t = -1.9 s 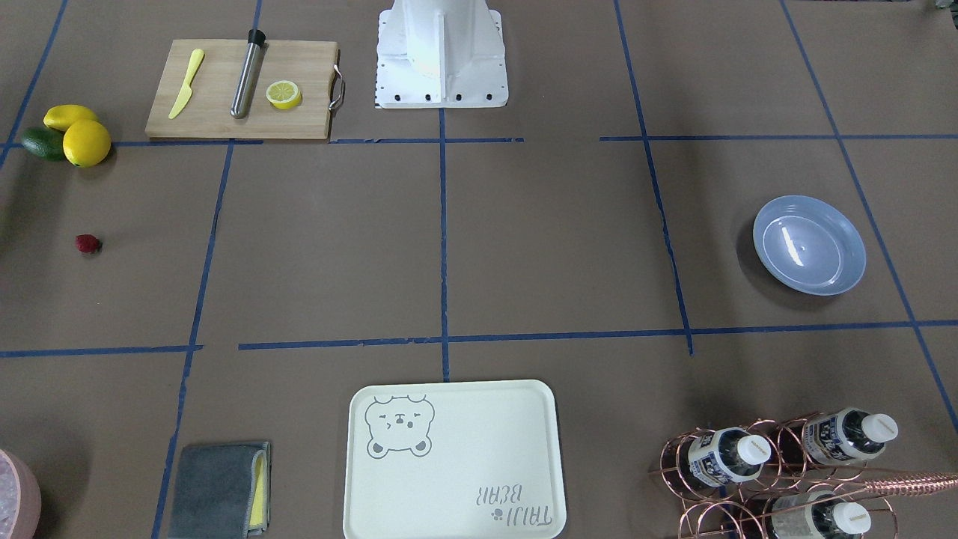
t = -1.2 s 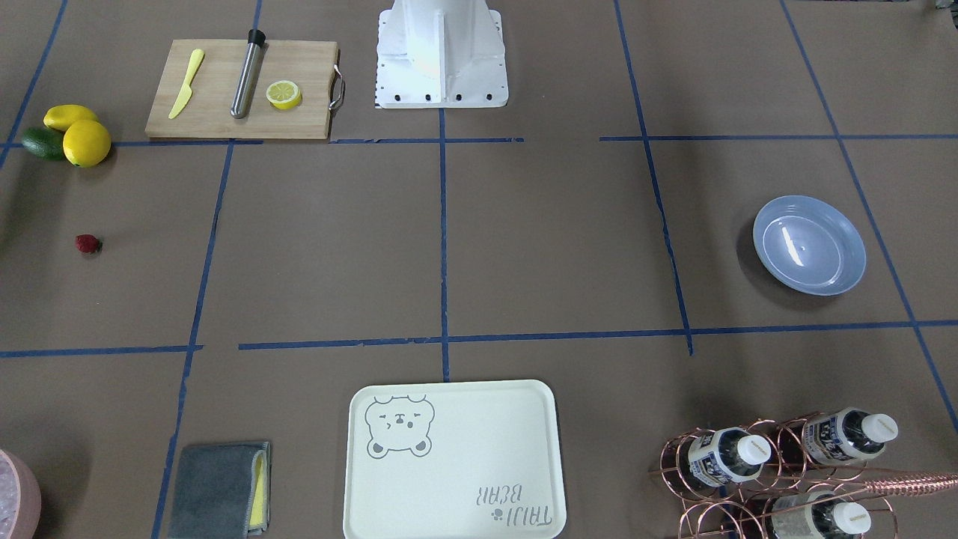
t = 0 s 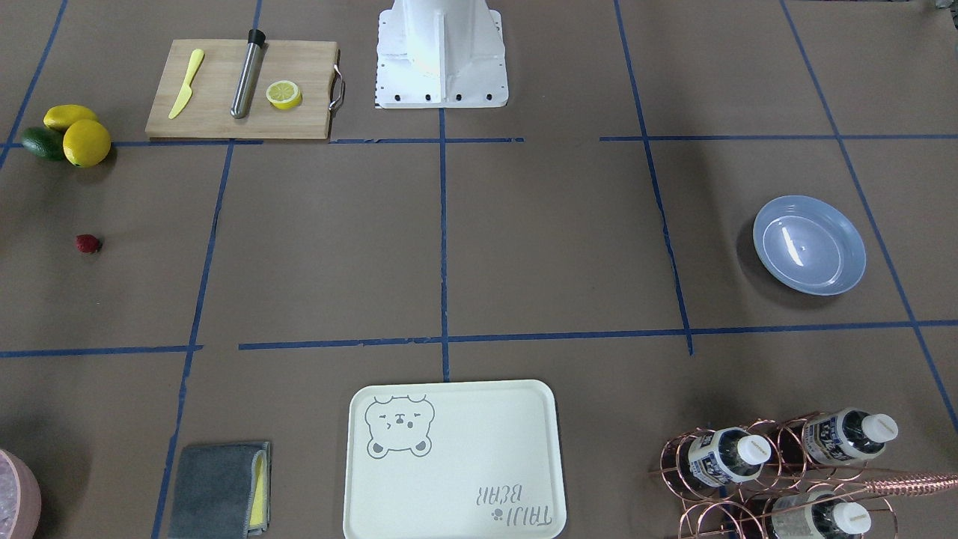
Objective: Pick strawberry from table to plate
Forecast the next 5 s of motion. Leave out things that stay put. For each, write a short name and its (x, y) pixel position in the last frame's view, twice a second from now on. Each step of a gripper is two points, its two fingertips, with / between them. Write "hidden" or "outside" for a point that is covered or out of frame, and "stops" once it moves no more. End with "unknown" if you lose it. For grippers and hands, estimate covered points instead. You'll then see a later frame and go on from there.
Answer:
light blue plate: (810, 244) (810, 244) (810, 244) (802, 241) (791, 237) (775, 232) (613, 235) (517, 237) (471, 239) (436, 240) (438, 240)
robot's left gripper: outside (953, 256)/(898, 233) (904, 259)/(879, 253) (881, 257)/(858, 251) (866, 253)/(856, 250) (835, 244)/(833, 244) (711, 241)/(709, 240) (532, 245)/(529, 244) (493, 249)/(490, 248) stops

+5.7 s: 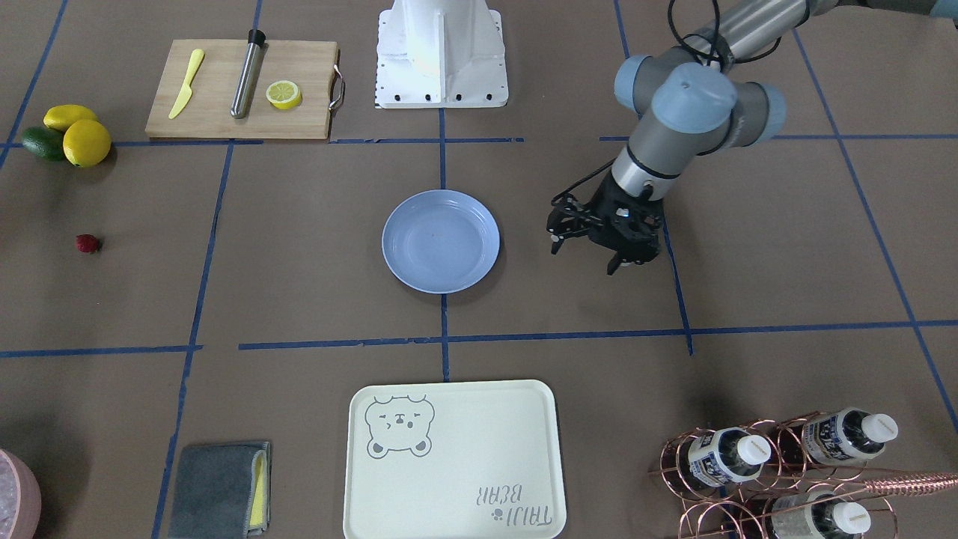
red strawberry: (88, 244) (88, 244) (88, 244) (88, 244) (88, 244) (88, 244) (89, 244) (94, 243) (192, 237) (292, 231) (369, 231)
robot's left gripper: (603, 271)/(553, 252) (862, 294)/(789, 267) outside outside outside stops
robot's right gripper: outside (11, 220)/outside (54, 208)/outside (96, 203)/(32, 214) (108, 222)/(48, 230) (107, 237)/(49, 246) (112, 241)/(62, 249) (105, 246)/(85, 250) (176, 252)/(156, 257) (300, 237)/(281, 240) (411, 228)/(392, 230)

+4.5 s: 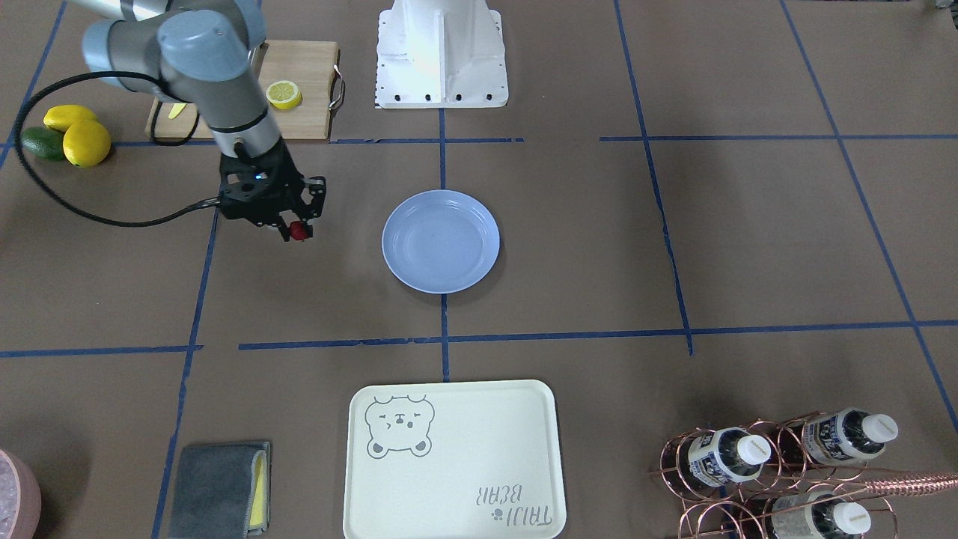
red strawberry: (298, 231) (374, 231) (432, 233) (435, 235) stops
robot's right gripper: (309, 236)/(289, 239) (415, 229)/(397, 230) (441, 240)/(423, 240) (448, 242)/(430, 242) (447, 245)/(429, 244) (455, 244)/(422, 242) (457, 248)/(403, 247) (323, 289)/(259, 296) (44, 295)/outside outside outside

